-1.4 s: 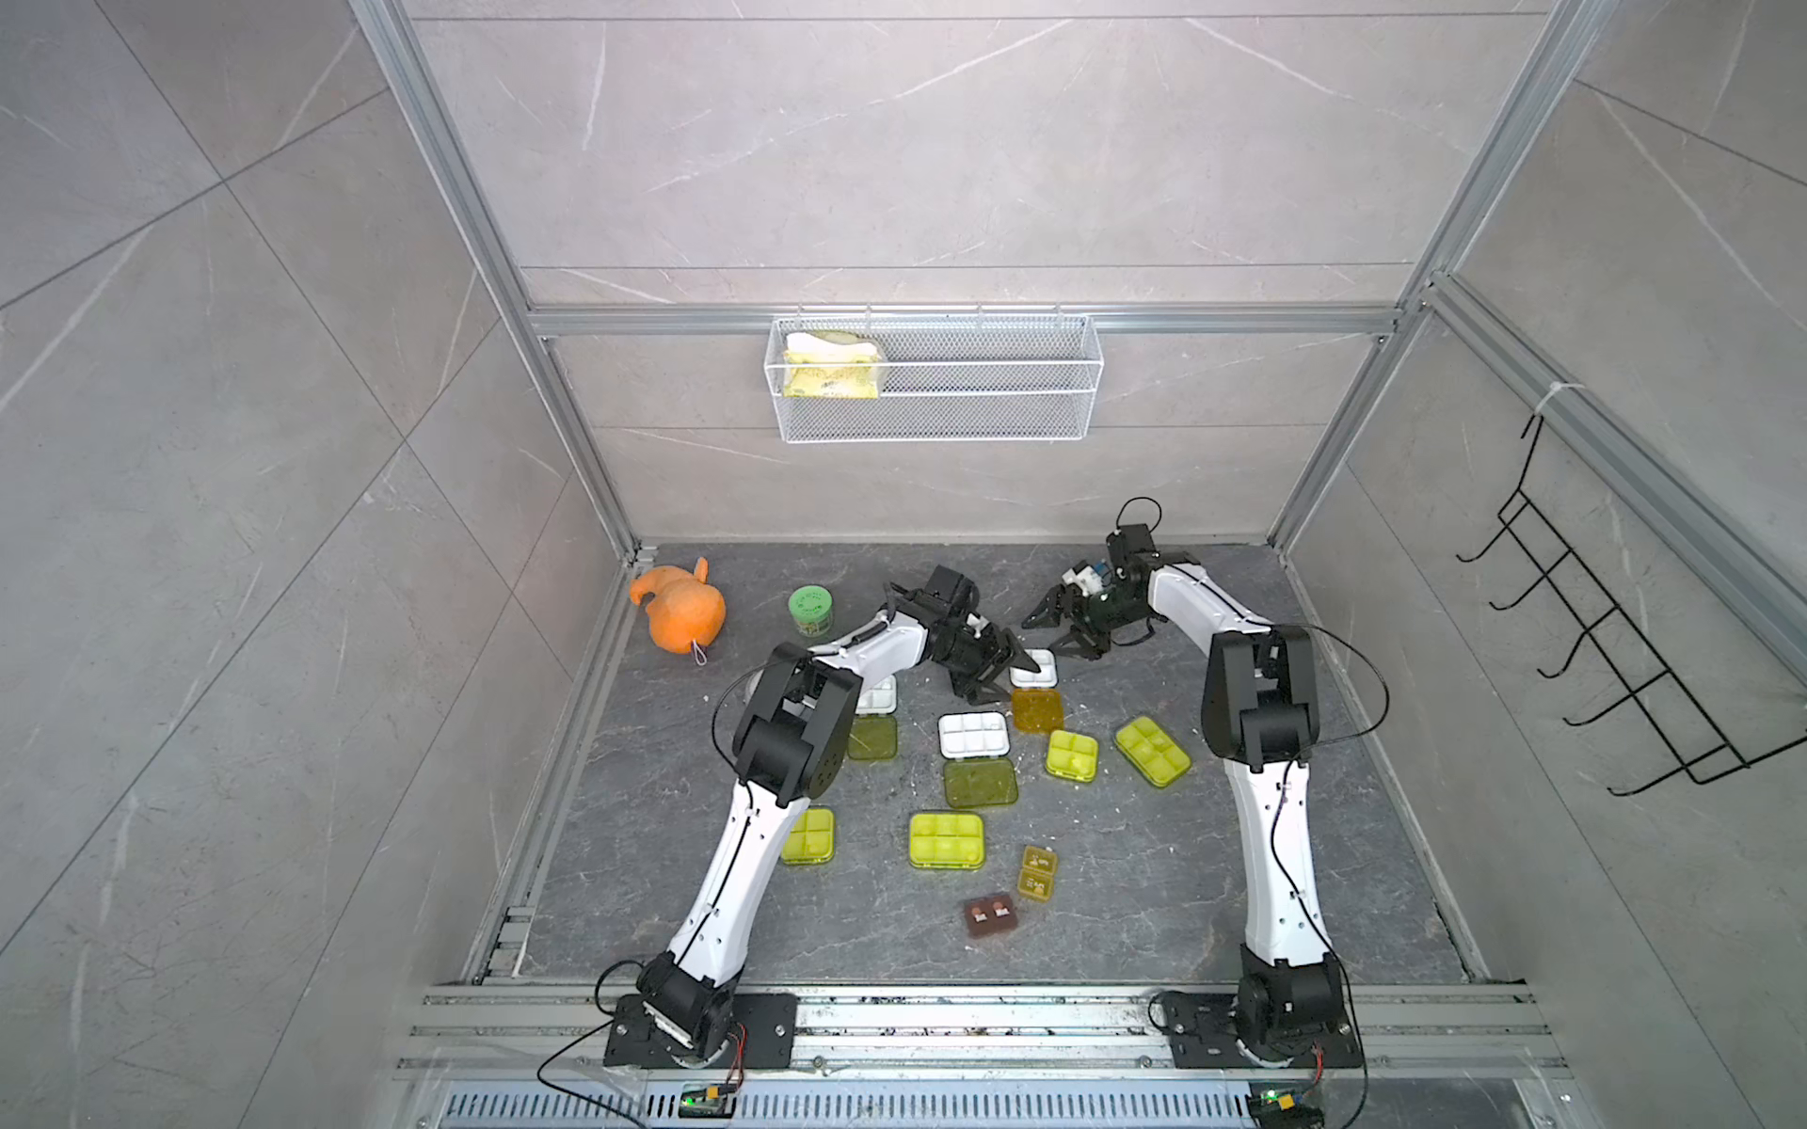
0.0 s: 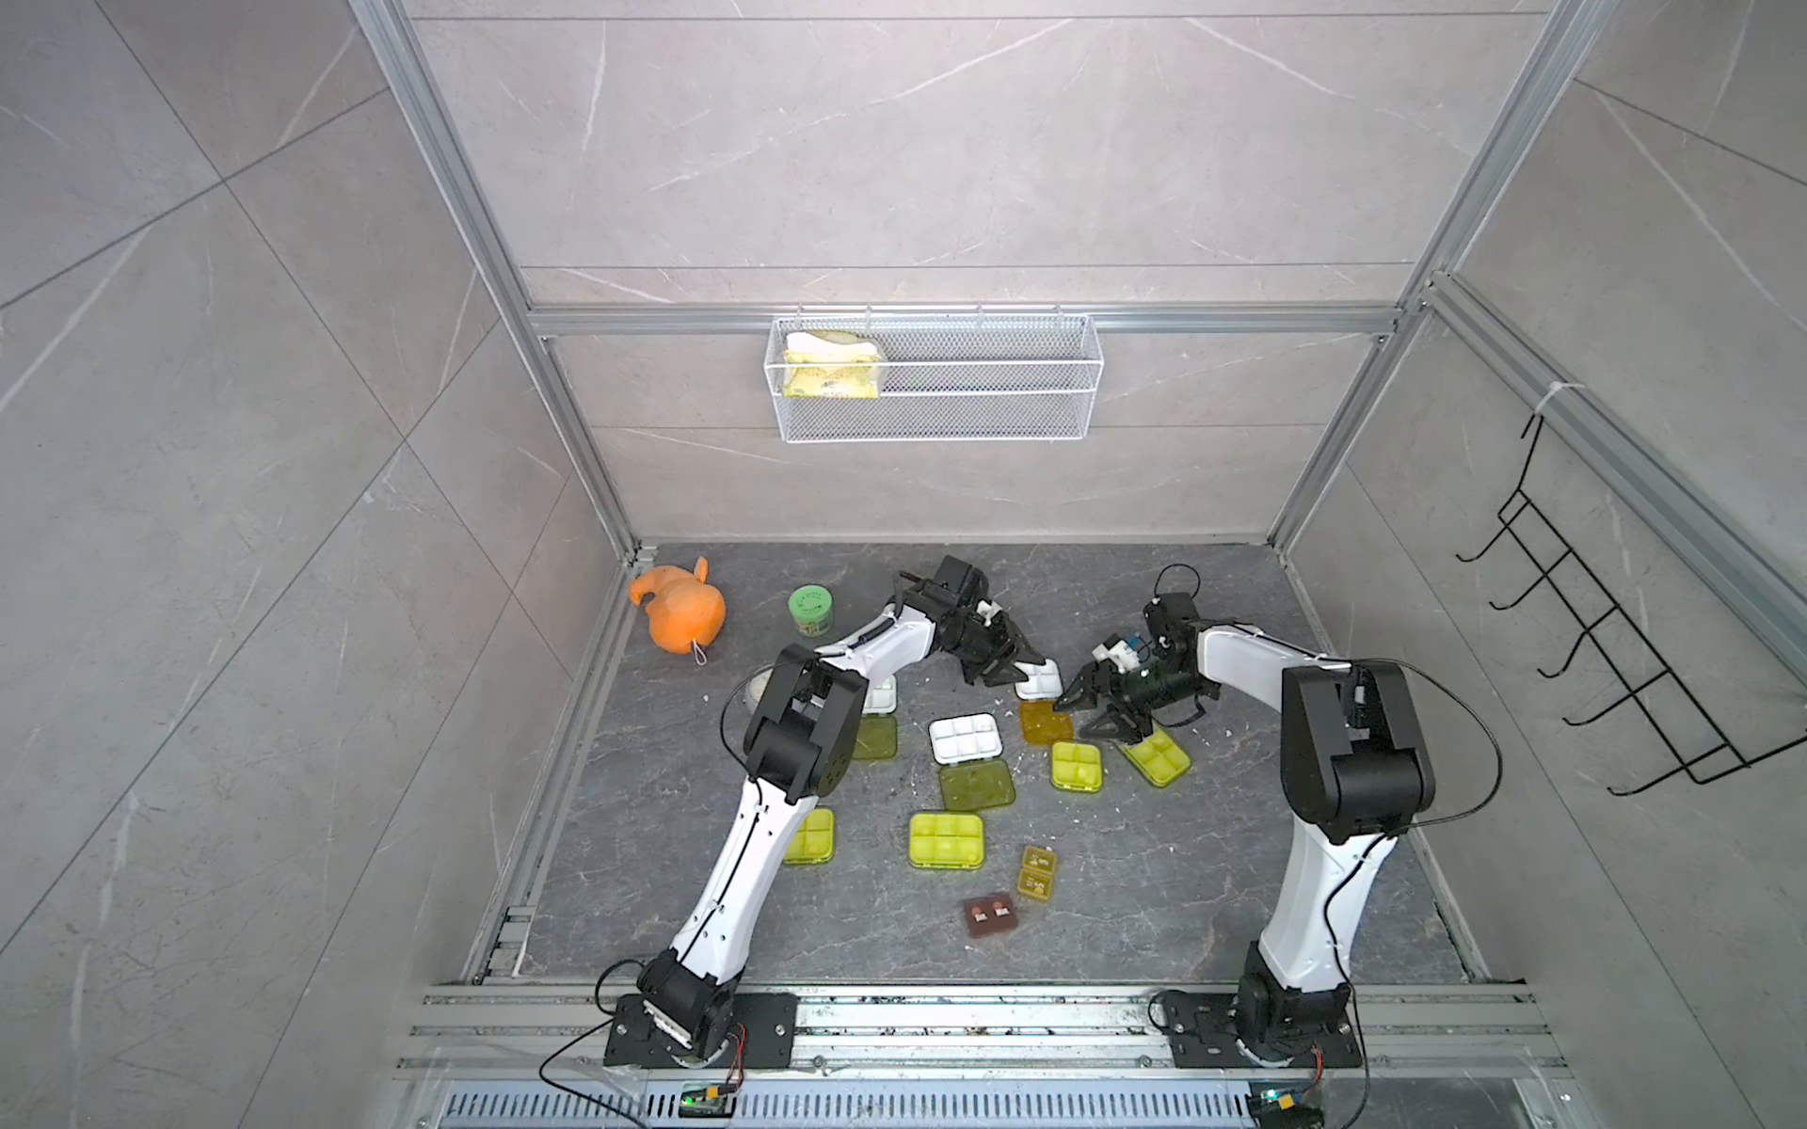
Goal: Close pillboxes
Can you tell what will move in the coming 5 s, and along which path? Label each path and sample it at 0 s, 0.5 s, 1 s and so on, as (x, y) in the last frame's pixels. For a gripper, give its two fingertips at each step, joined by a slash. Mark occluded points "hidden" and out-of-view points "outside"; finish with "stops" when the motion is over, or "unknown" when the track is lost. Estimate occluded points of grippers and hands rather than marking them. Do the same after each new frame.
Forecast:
orange pillbox: (1042, 703) (1037, 697) (1032, 691) (1029, 685) (1026, 681) (1025, 680) (1025, 680) (1027, 678) (1030, 675) (1037, 663) (1042, 655)
robot's left gripper: (1031, 677)/(1046, 662) (1037, 681)/(1051, 668) (1037, 683)/(1049, 671) (1033, 695)/(1045, 683) (1024, 687)/(1042, 669) (989, 679)/(1009, 661) (991, 688)/(1013, 672) (1011, 694)/(1029, 677) (1014, 696)/(1031, 676) (1030, 668)/(1045, 646) (1047, 643)/(1061, 621)
robot's right gripper: (1054, 709)/(1081, 734) (1048, 716)/(1073, 743) (1037, 703)/(1054, 734) (1029, 692)/(1042, 721) (1032, 694)/(1047, 723) (1036, 699)/(1059, 726) (1024, 691)/(1045, 718) (1020, 681)/(1037, 709) (1021, 687)/(1039, 717) (1024, 663)/(1039, 690) (1035, 647)/(1049, 675)

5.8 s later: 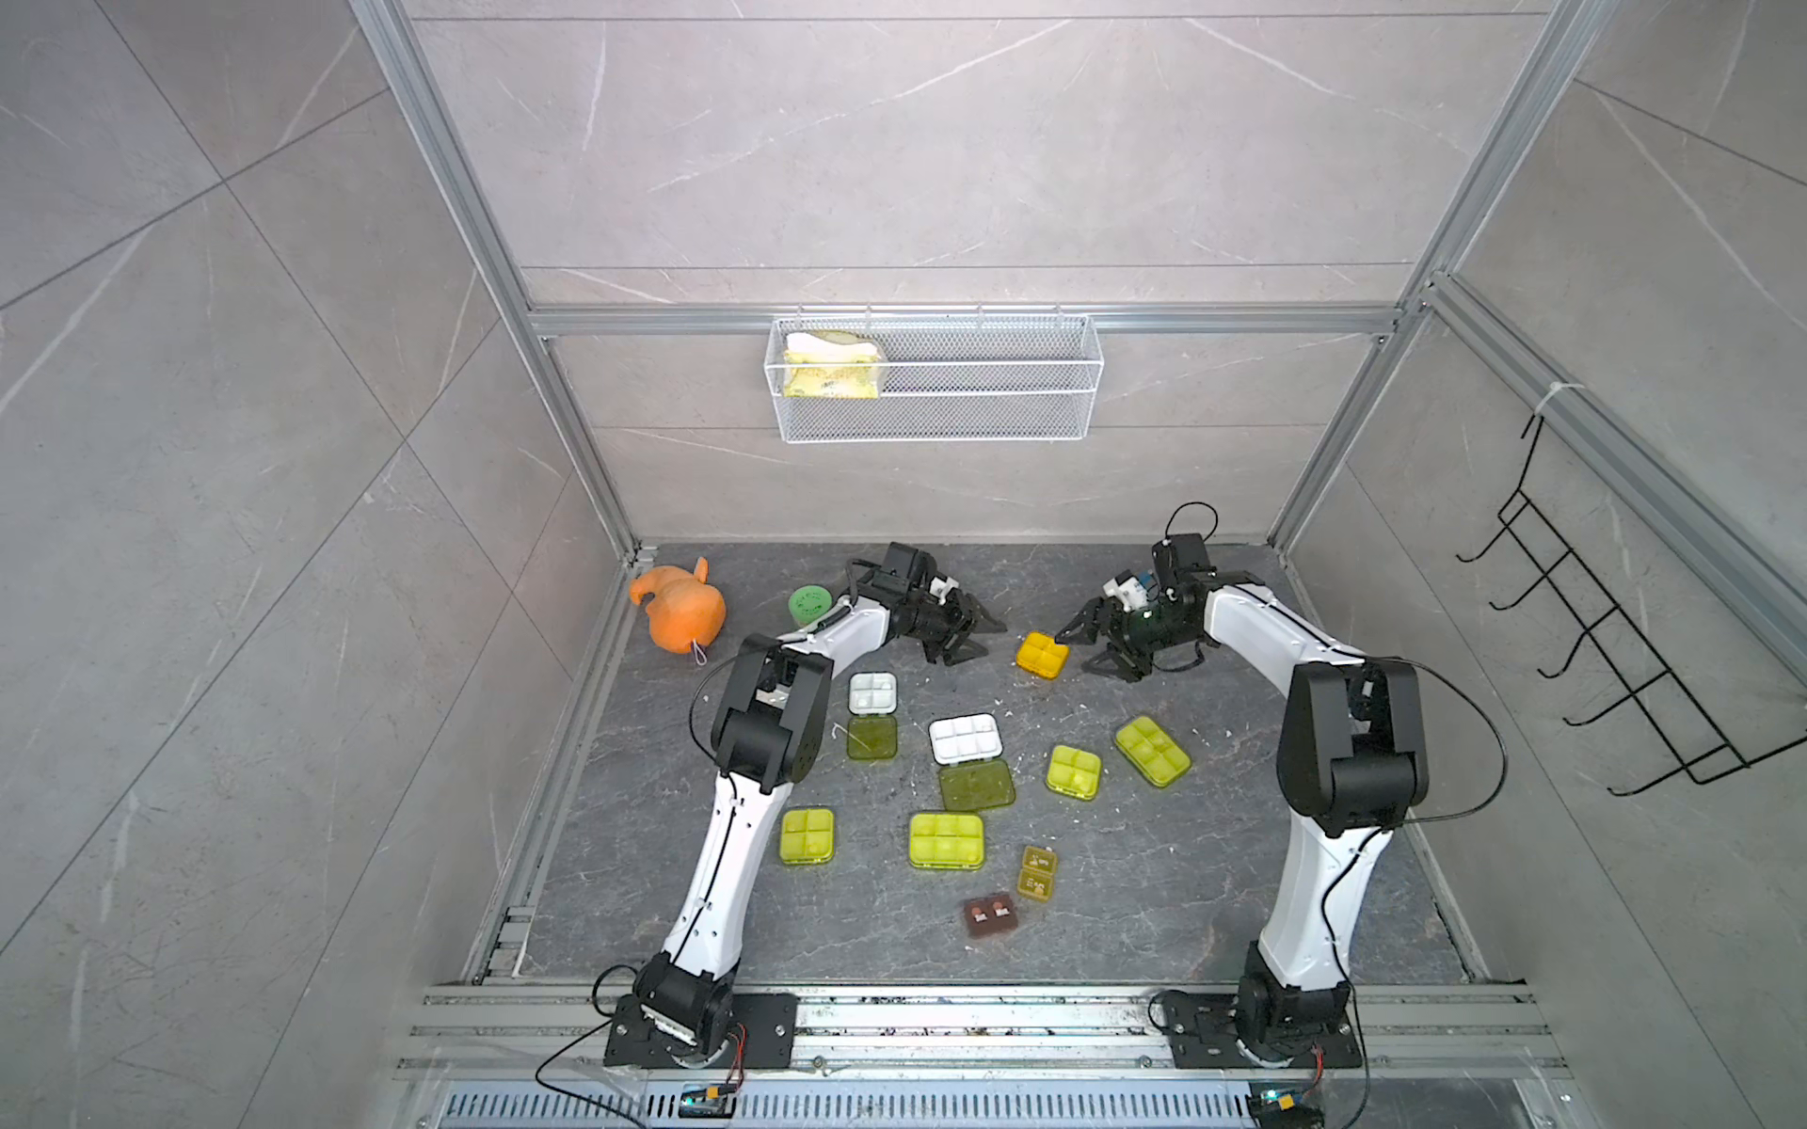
robot's left gripper: (991, 650)/(1008, 629) (1007, 639)/(1024, 619) (1017, 645)/(1034, 625) (1033, 657)/(1049, 638) (1032, 661)/(1048, 642) (1031, 668)/(1047, 648) (1011, 684)/(1028, 662) (985, 682)/(999, 652) (1009, 634)/(1021, 588) (1030, 633)/(1039, 601) (1029, 629)/(1034, 612)
robot's right gripper: (1056, 640)/(1083, 667) (1051, 658)/(1079, 684) (1045, 657)/(1071, 683) (1039, 645)/(1061, 670) (1040, 651)/(1054, 669) (1042, 658)/(1050, 669) (1045, 665)/(1051, 674) (1049, 656)/(1053, 666) (1035, 625)/(1037, 636) (1019, 628)/(1021, 639) (1016, 629)/(1018, 641)

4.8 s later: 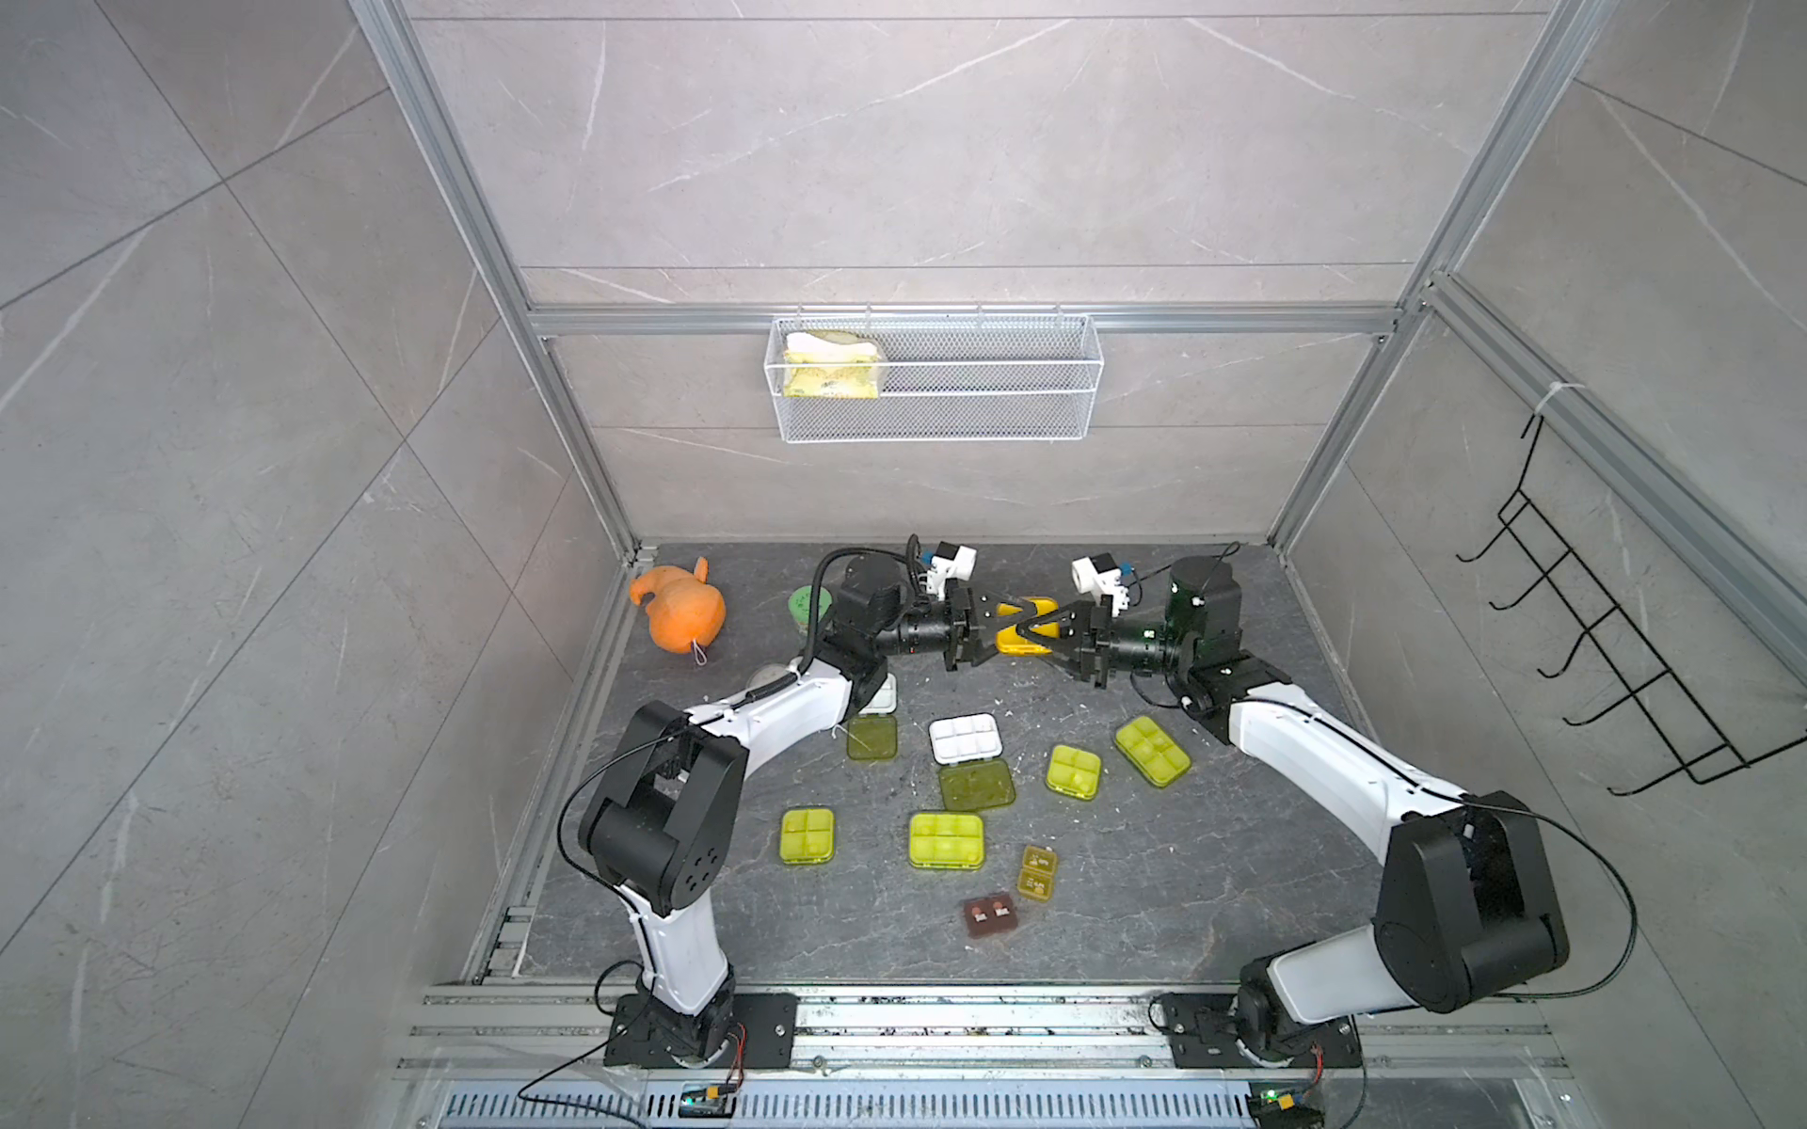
orange pillbox: (1028, 627) (1025, 627) (1028, 629) (1028, 624) (1028, 621) (1028, 621) (1028, 619) (1033, 634) (1040, 654) (1051, 673) (1062, 692)
robot's left gripper: (1030, 629)/(1035, 610) (1027, 624)/(1030, 613) (1027, 624)/(1030, 614) (1028, 621)/(1030, 611) (1026, 615)/(1029, 605) (1026, 617)/(1029, 607) (1027, 614)/(1029, 604) (1027, 621)/(1032, 598) (926, 662)/(959, 615) (858, 746)/(907, 701) (855, 760)/(903, 715)
robot's right gripper: (1017, 629)/(1018, 641) (1016, 627)/(1018, 643) (1019, 618)/(1023, 646) (1025, 599)/(1026, 619) (1028, 594)/(1027, 609) (1040, 592)/(1039, 605) (1038, 590)/(1036, 604) (1033, 596)/(1032, 607) (1050, 622)/(1051, 632) (1052, 652)/(1056, 661) (1074, 659)/(1087, 682)

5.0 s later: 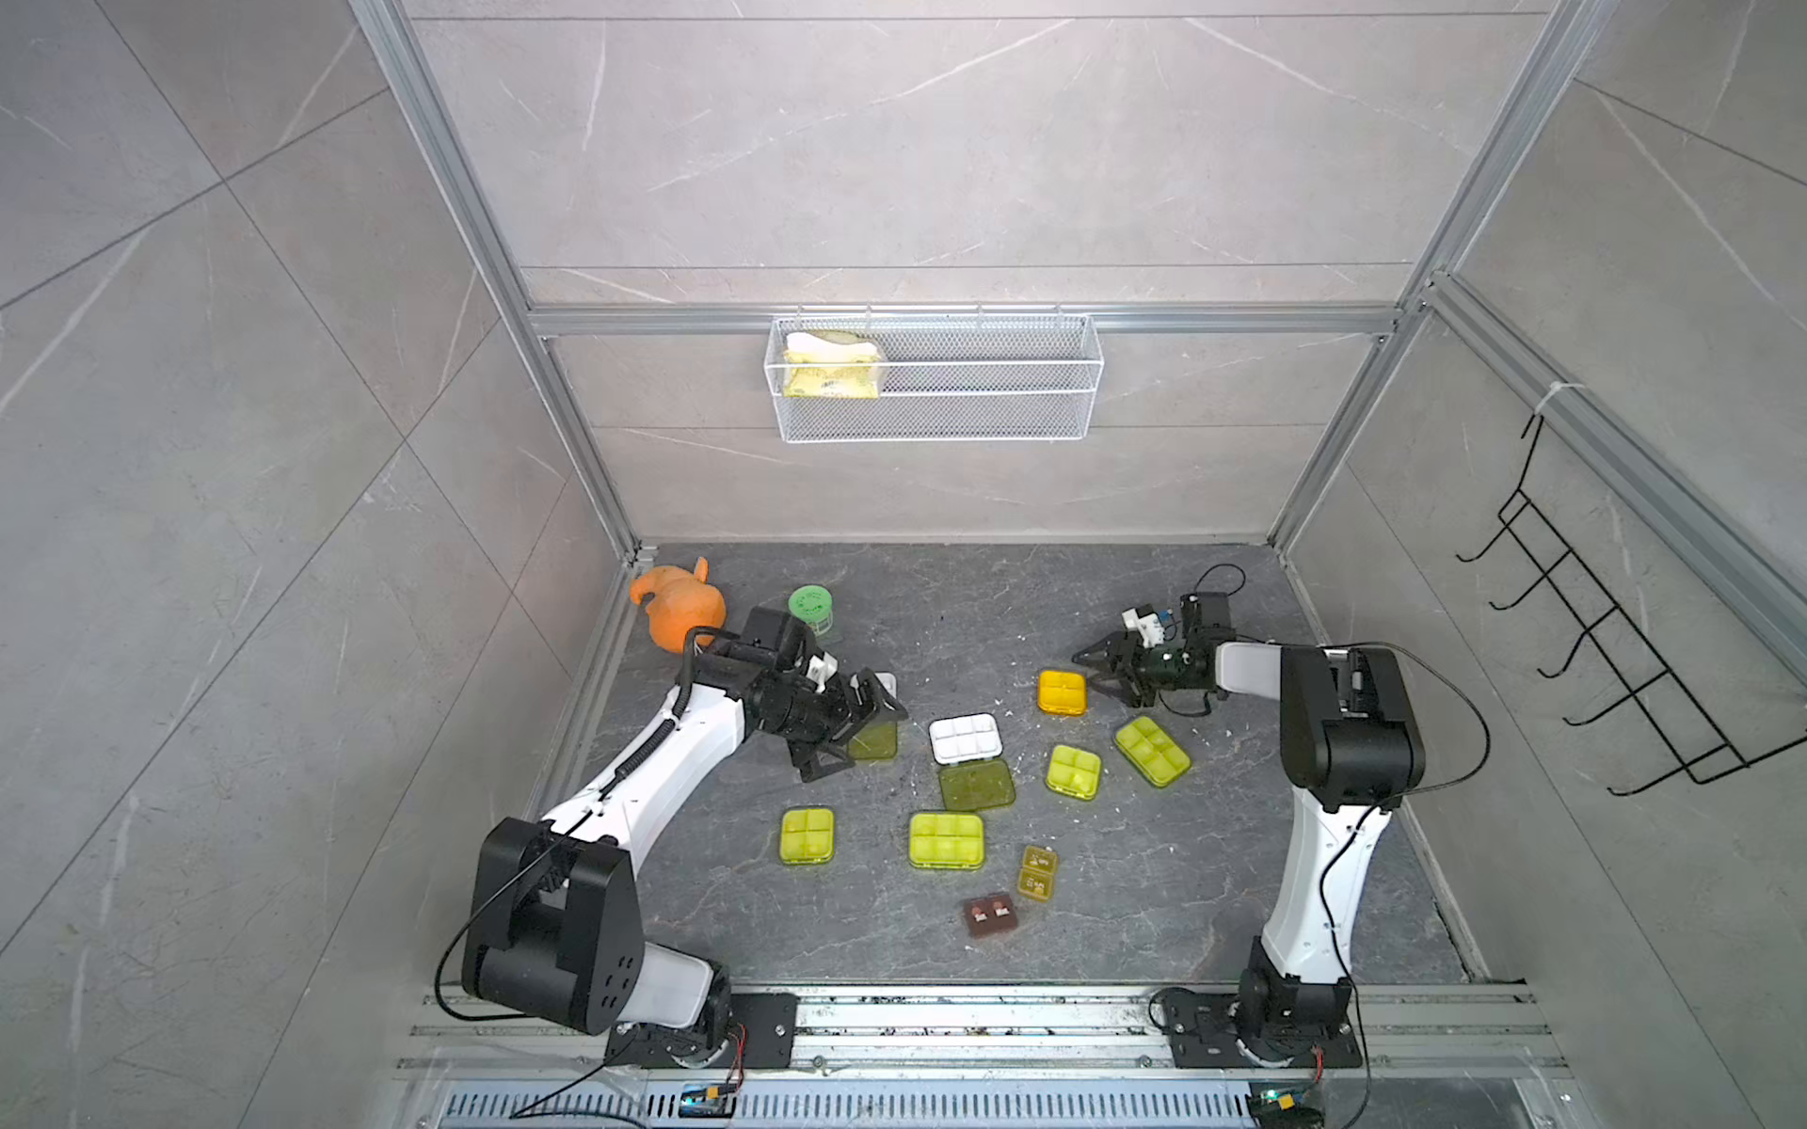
green six-compartment pillbox with white tray: (971, 762) (971, 762) (971, 762) (971, 762) (971, 762) (969, 762) (968, 760) (966, 755) (963, 742) (960, 732) (957, 728)
robot's left gripper: (855, 760)/(903, 715) (872, 761)/(920, 719) (914, 785)/(956, 750) (918, 794)/(960, 761) (929, 793)/(970, 762) (936, 789)/(974, 759) (941, 787)/(977, 757) (946, 789)/(978, 756) (946, 779)/(977, 743) (930, 760)/(962, 720) (915, 737)/(948, 697)
robot's right gripper: (1074, 659)/(1087, 682) (1075, 625)/(1097, 643) (1015, 780)/(1043, 798) (1005, 796)/(1036, 813) (995, 791)/(1025, 809) (987, 786)/(1013, 806) (980, 780)/(1004, 800) (981, 773)/(1003, 796) (974, 748)/(994, 771) (957, 703)/(975, 726) (953, 685)/(978, 704)

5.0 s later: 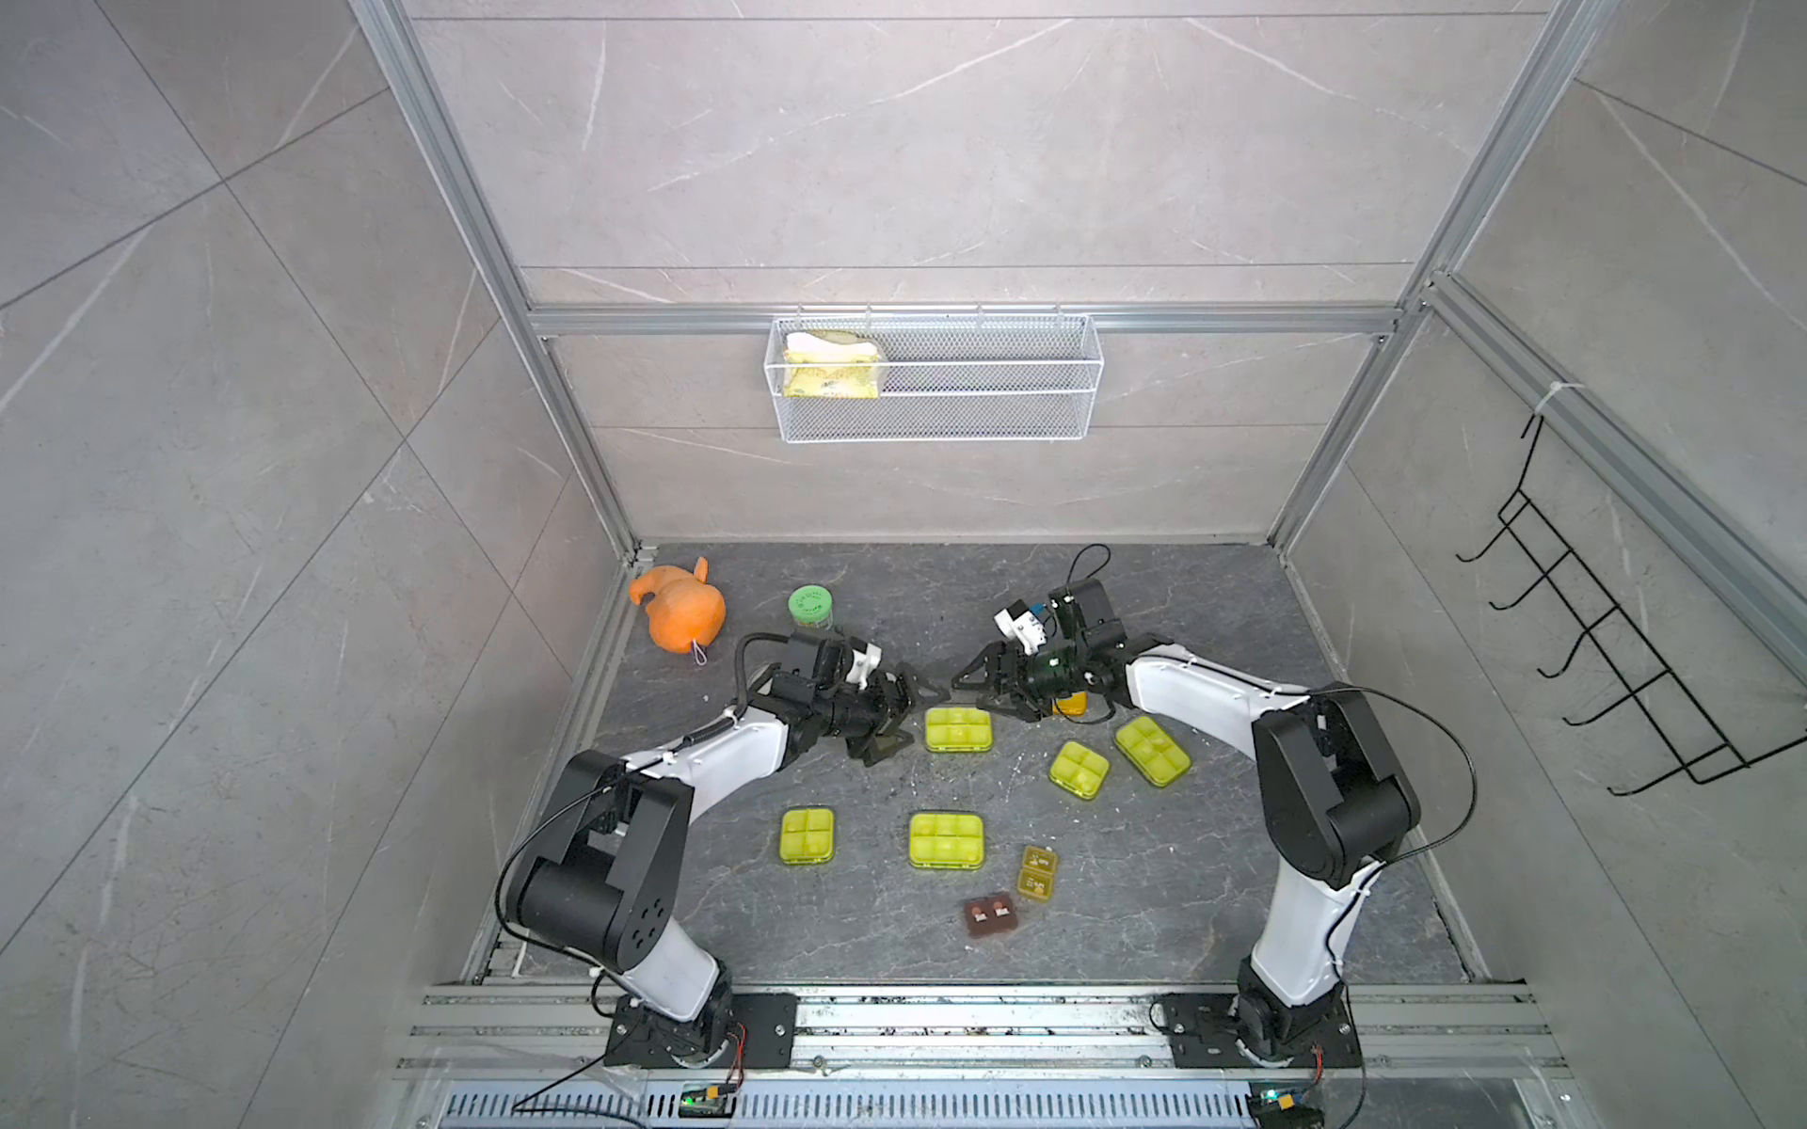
green six-compartment pillbox with white tray: (957, 728) (957, 728) (961, 728) (965, 728) (968, 728) (970, 725) (976, 709) (987, 677) (996, 662) stops
robot's left gripper: (915, 737)/(948, 697) (914, 726)/(952, 694) (916, 737)/(954, 706) (926, 725)/(962, 694) (939, 726)/(973, 695) (941, 727)/(974, 696) (931, 727)/(968, 688) (936, 687)/(965, 645) (960, 671)/(974, 634) (992, 666)/(997, 648) (994, 659)/(997, 649)
robot's right gripper: (953, 685)/(978, 704) (981, 711)/(1005, 731) (982, 729)/(1004, 750) (978, 721)/(998, 740) (970, 712)/(985, 732) (973, 718)/(980, 728) (978, 720)/(985, 731) (996, 669)/(1000, 680) (1008, 648)/(1009, 661) stops

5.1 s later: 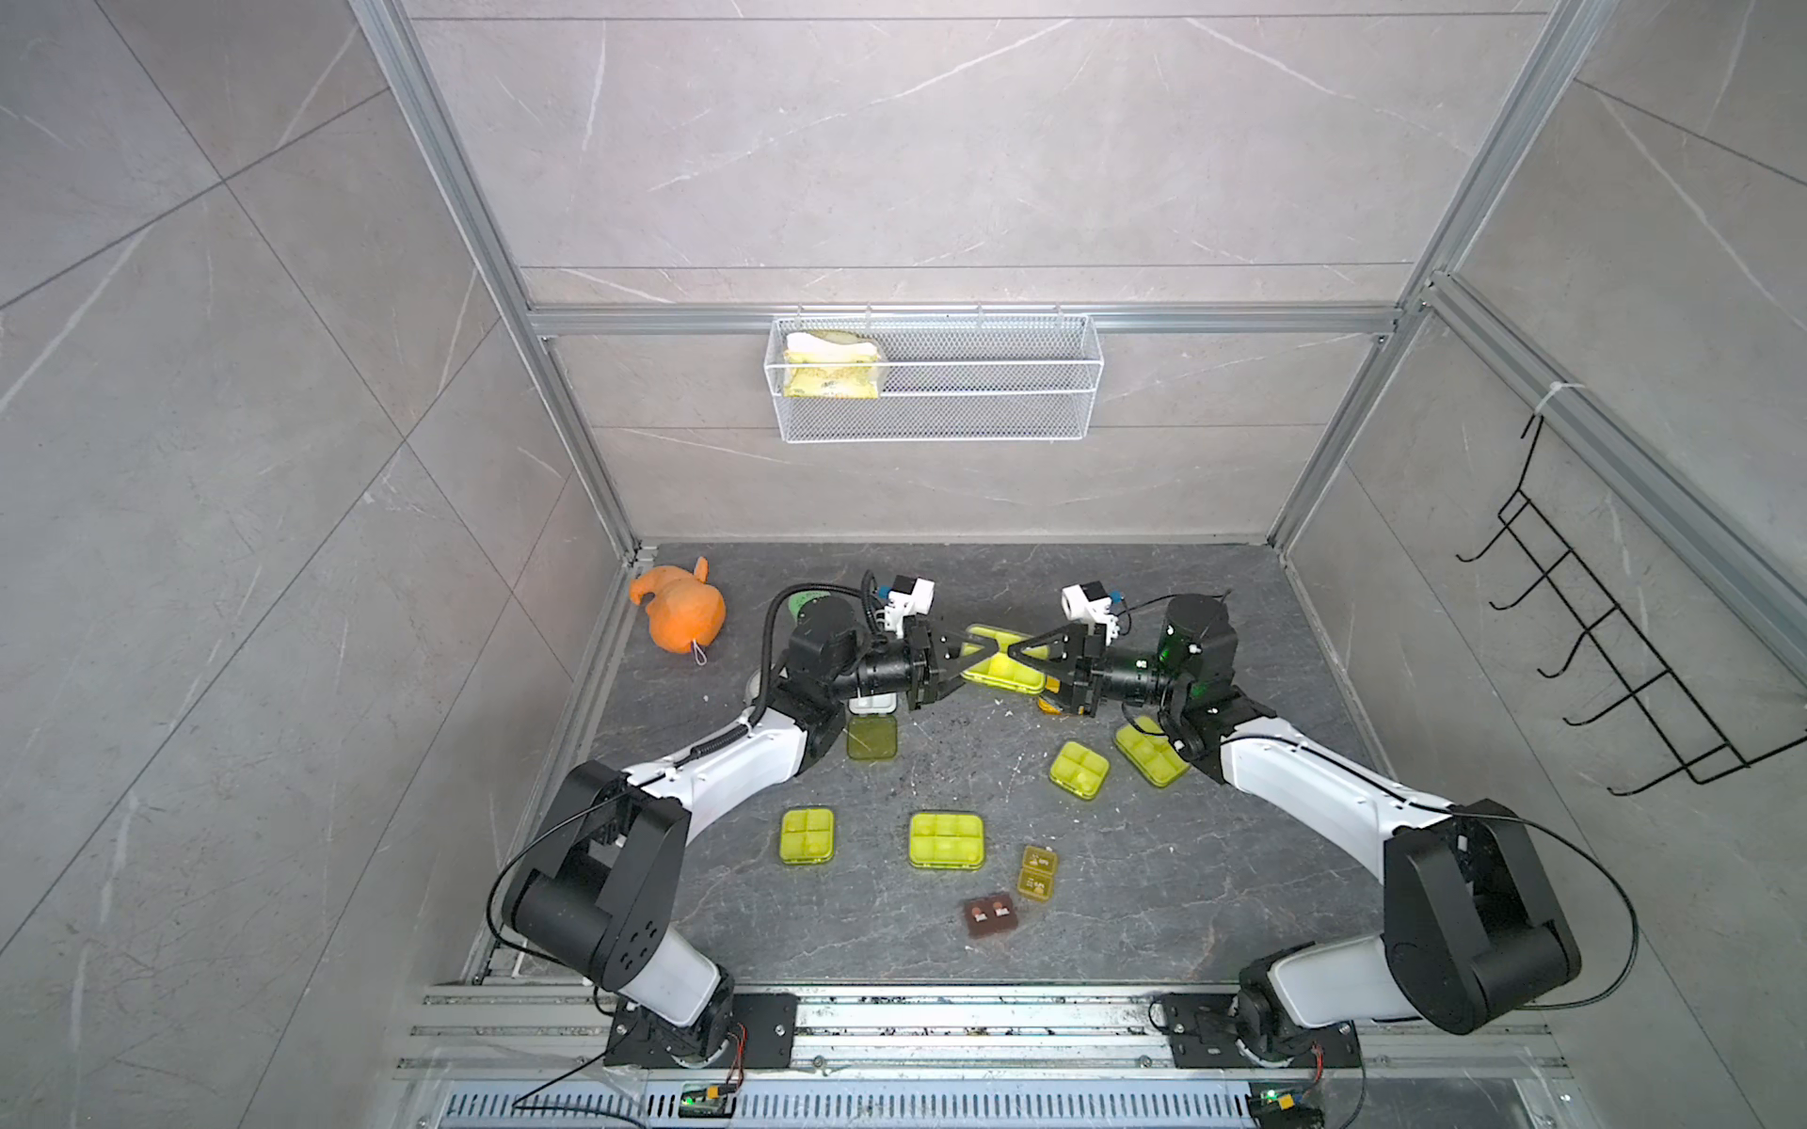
green six-compartment pillbox with white tray: (1002, 660) (999, 666) (995, 672) (986, 678) (979, 683) stops
robot's left gripper: (995, 659)/(997, 649) (998, 667)/(1002, 648) (929, 699)/(954, 651) (863, 756)/(910, 713) (839, 779)/(889, 735) (838, 784)/(887, 737) (832, 783)/(881, 736) (817, 779)/(865, 733) (802, 775)/(849, 733) stops
robot's right gripper: (1008, 651)/(1008, 671) (1003, 657)/(1003, 670) (993, 666)/(995, 680) (961, 653)/(966, 667) (956, 673)/(964, 686) (967, 677)/(984, 700) (999, 683)/(1023, 705) (952, 680)/(977, 701) (855, 676)/(880, 697) (827, 669)/(852, 689) (840, 693)/(866, 711)

